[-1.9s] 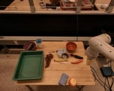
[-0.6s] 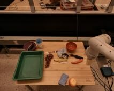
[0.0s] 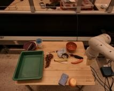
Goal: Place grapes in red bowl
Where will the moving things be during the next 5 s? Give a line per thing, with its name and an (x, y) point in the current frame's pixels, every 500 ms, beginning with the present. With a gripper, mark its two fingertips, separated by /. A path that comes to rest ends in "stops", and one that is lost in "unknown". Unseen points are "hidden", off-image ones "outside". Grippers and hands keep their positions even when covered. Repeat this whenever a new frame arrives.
robot's right gripper: (88, 64)/(85, 54) (87, 63)/(83, 53) (78, 59)/(73, 49) (70, 57)/(63, 48) (70, 57)/(64, 48) (71, 57)/(64, 49) (62, 55)/(57, 49) (60, 55)/(50, 48) (56, 56)/(45, 50) (54, 58)/(44, 52) (53, 59)/(44, 53)

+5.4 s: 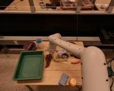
bunch of red grapes: (49, 60) (49, 60) (48, 60) (50, 60) (53, 55) (57, 48) (61, 41) (65, 40) (69, 41) (71, 42) (72, 44)
robot's right gripper: (53, 58)/(45, 52) (53, 59)/(46, 53) (50, 58)/(48, 56) (50, 56)/(49, 56) (53, 51)/(52, 51) (57, 43)/(56, 43) (62, 37)/(62, 36) (67, 35)/(67, 35) (70, 37)/(70, 36) (72, 40)/(70, 36) (74, 43)/(70, 35)

